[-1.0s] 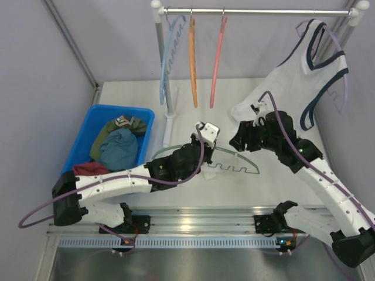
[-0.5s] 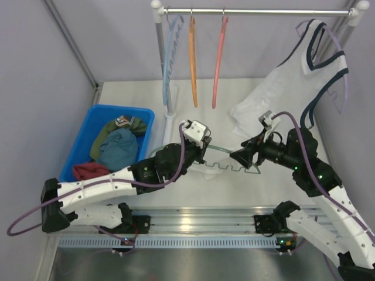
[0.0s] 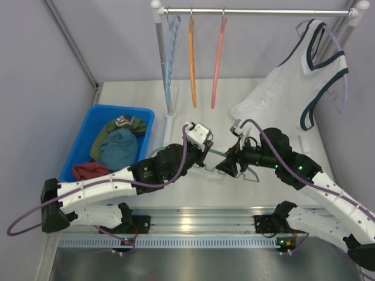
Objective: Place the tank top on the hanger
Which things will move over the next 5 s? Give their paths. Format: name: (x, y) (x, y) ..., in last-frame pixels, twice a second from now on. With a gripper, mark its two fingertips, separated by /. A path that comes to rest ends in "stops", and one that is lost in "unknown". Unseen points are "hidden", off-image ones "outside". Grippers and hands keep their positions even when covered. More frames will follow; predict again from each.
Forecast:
green hanger: (204, 162) (204, 163) (206, 163) (211, 163) (220, 159) (236, 152) (248, 128) (264, 96) (273, 75) (283, 60) (287, 56)
plain white tank top: (204, 167) (204, 168) (203, 167) (202, 166) (203, 163) (209, 156) (227, 142) (250, 122) (255, 107) (264, 96) (267, 94)
robot's left gripper: (212, 142)/(212, 142) (211, 143)/(211, 143) (212, 142)/(212, 142) (210, 137)/(218, 142) (208, 133)/(218, 139) (202, 116)/(213, 122) (206, 113)/(217, 121) (209, 120)/(219, 129) (207, 120)/(217, 129) stops
robot's right gripper: (216, 165)/(224, 155) (218, 162)/(219, 161) (218, 165)/(219, 163) (221, 164)/(222, 162) (229, 161)/(230, 160) (240, 153)/(242, 152) (260, 130)/(261, 130) (272, 95)/(274, 95) (279, 70)/(281, 71) (289, 60)/(291, 60) (292, 54)/(294, 54)

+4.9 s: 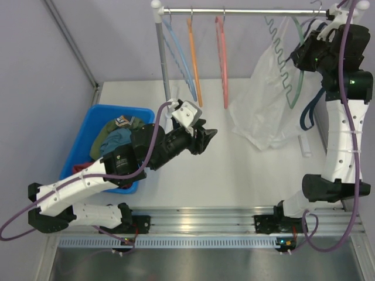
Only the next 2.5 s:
green hanger: (288, 56) (285, 58) (287, 60) (291, 62) (296, 60) (296, 61)
robot's left gripper: (206, 121)/(216, 130) (206, 123)/(216, 131) (204, 124)/(215, 132) (203, 125)/(214, 133) (202, 125)/(212, 132) (196, 130)/(207, 136)
robot's right gripper: (293, 54)/(295, 54) (291, 57)/(293, 57) (291, 58)/(294, 59) (290, 56)/(305, 58) (286, 82)/(309, 85) (278, 129)/(301, 133)

